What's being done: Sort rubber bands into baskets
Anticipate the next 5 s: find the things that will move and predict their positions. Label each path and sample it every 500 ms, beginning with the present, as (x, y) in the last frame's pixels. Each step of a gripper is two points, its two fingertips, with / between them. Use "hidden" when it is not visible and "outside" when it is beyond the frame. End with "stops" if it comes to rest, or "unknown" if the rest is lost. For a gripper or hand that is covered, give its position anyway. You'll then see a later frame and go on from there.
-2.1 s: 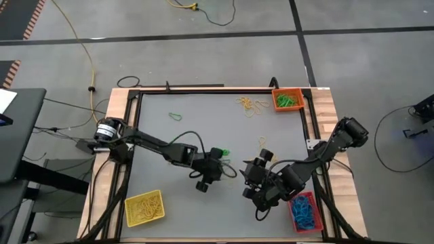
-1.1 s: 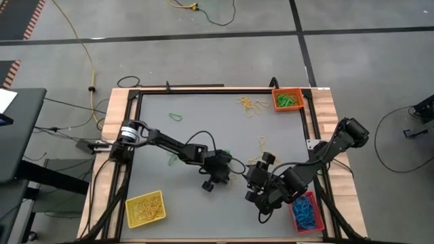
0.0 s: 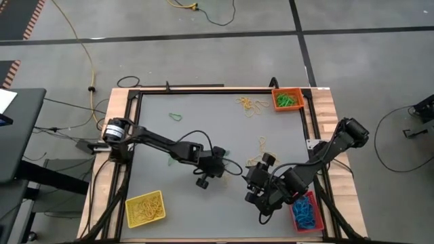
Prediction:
robot's left gripper: (221, 173)/(221, 173) (208, 175)/(208, 175) (176, 181)/(176, 181) (152, 186)/(152, 186) (142, 193)/(142, 193) (141, 204)/(141, 204) (141, 196)/(141, 196) (138, 198)/(138, 198) (139, 207)/(139, 207) (139, 205)/(139, 205) (146, 199)/(144, 210)
robot's right gripper: (242, 174)/(246, 166) (242, 173)/(246, 164) (241, 169)/(245, 161) (241, 169)/(245, 160) stops

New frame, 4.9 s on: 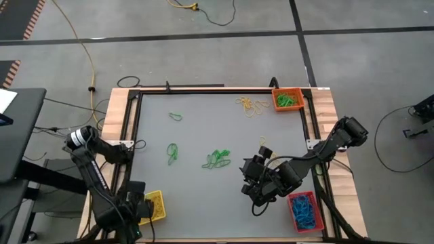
yellow rubber band: (250, 110) (250, 110) hidden hidden hidden hidden hidden hidden hidden (236, 137) (231, 143)
robot's left gripper: (143, 201)/(141, 210) (178, 176)/(178, 187) (205, 161)/(205, 171) (214, 150)/(214, 160) (216, 148)/(216, 158) (216, 148)/(216, 158) (213, 149)/(213, 159) (208, 158)/(207, 168) (212, 149)/(212, 159) (224, 140)/(225, 151) (227, 139)/(228, 150)
robot's right gripper: (240, 166)/(244, 157) (237, 157)/(241, 149) (240, 128)/(245, 122) (243, 112)/(248, 108) (245, 115)/(250, 112) (247, 117)/(247, 117) (245, 123)/(245, 123) (245, 123)/(245, 123) (242, 128)/(242, 128) (237, 134)/(237, 134) (232, 140)/(232, 140)

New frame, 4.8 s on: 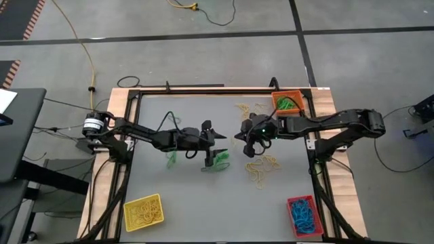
yellow rubber band: (233, 141) (228, 147) (228, 154) (221, 165) hidden hidden hidden hidden (149, 212) hidden hidden
robot's left gripper: (227, 138)/(228, 149) (228, 143)/(228, 154) (227, 150)/(227, 153) (224, 161)/(224, 161) (195, 179)/(195, 179) (156, 212)/(156, 212) (147, 210)/(147, 210) (137, 210)/(137, 210) (127, 213)/(127, 213) (128, 211)/(128, 214) (146, 199)/(144, 212)
robot's right gripper: (235, 138)/(235, 138) (229, 143)/(229, 143) (229, 151)/(229, 151) (234, 164)/(235, 160) (241, 174)/(242, 164) (242, 177)/(243, 167) (244, 181)/(244, 171) stops

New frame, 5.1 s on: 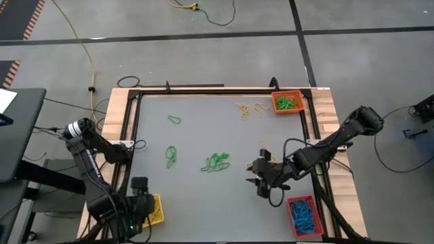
yellow rubber band: (253, 167) (252, 167) (248, 169) (241, 173) (235, 178) (239, 173) (240, 173) hidden hidden (239, 174) (238, 176)
robot's left gripper: (153, 197)/(151, 211) (172, 182)/(174, 196) (181, 174)/(184, 188) (183, 172)/(187, 185) (196, 172)/(199, 184) (199, 169)/(202, 180) stops
robot's right gripper: (246, 180)/(247, 171) (252, 178)/(255, 169) (247, 173)/(251, 167) (246, 171)/(246, 171) (234, 181)/(234, 181) (247, 176)/(248, 174) (248, 181)/(249, 179) (238, 173)/(241, 167) (241, 169)/(243, 164) (242, 168)/(242, 168) (242, 168)/(242, 168)

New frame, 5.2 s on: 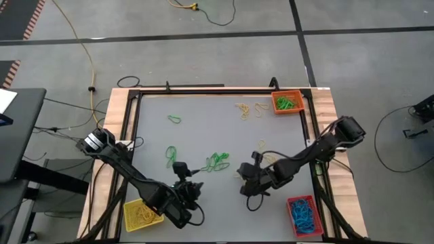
yellow rubber band: (238, 177) (229, 184) (229, 185) (228, 186) (226, 187) (223, 188) hidden hidden hidden hidden hidden
robot's left gripper: (200, 170)/(203, 181) (214, 175)/(215, 187) (226, 186)/(224, 199) (227, 185)/(227, 191) (226, 189)/(226, 189) (212, 183)/(212, 183) (174, 193)/(174, 193) (145, 211)/(145, 211) (137, 208)/(137, 208) (141, 204)/(141, 213) (152, 203)/(151, 216)
robot's right gripper: (237, 170)/(237, 170) (229, 182)/(229, 182) (229, 183)/(229, 183) (229, 184)/(229, 184) (230, 185)/(230, 185) (234, 189)/(236, 181) (234, 189)/(236, 177) (234, 188)/(236, 177) (234, 188)/(236, 177) (236, 186)/(238, 176) (249, 180)/(253, 171)

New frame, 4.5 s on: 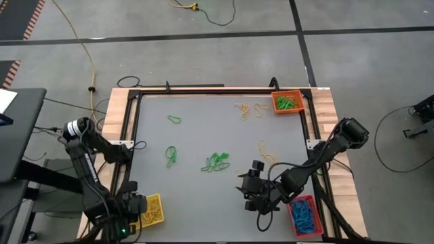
yellow rubber band: (241, 178) (241, 178) (241, 178) (240, 179) (236, 185) (232, 190) (228, 195) (225, 198) (224, 199) (225, 197) (205, 197)
robot's left gripper: (141, 204)/(141, 213) (152, 203)/(151, 216) (175, 193)/(175, 206) (188, 179)/(190, 191) (200, 183)/(202, 194) (207, 180)/(208, 192) (216, 187)/(216, 199) (224, 193)/(222, 205) (225, 193)/(224, 200) (224, 197)/(224, 197) (206, 192)/(206, 192)
robot's right gripper: (236, 186)/(238, 176) (249, 180)/(253, 171) (246, 186)/(248, 177) (247, 187)/(249, 178) (245, 186)/(245, 185) (237, 193)/(237, 193) (230, 199)/(230, 199) (226, 199)/(226, 199) (226, 199)/(226, 199) (227, 199)/(226, 196) (227, 201)/(227, 187)

